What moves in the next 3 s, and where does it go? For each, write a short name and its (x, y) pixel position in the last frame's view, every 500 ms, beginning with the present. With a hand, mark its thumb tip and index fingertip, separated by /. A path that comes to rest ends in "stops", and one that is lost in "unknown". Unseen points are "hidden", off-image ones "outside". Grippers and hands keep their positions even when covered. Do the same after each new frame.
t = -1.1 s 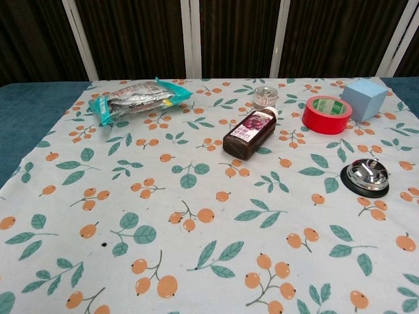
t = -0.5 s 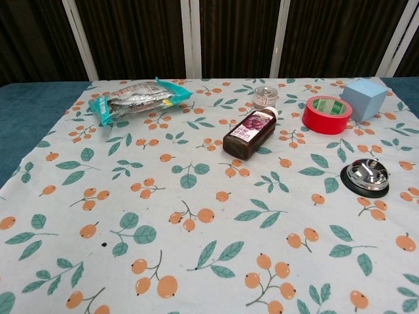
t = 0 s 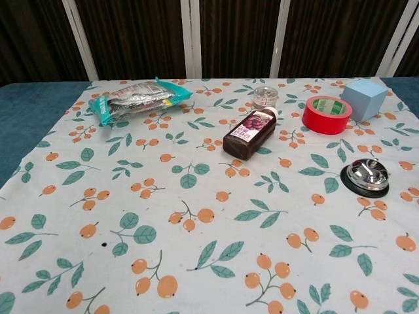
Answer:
robot hand: outside (418, 116)/(398, 90) (401, 143)/(358, 119) (376, 156)/(339, 133) (357, 166)/(323, 144) (374, 134)/(349, 108) (412, 77)/(399, 44)

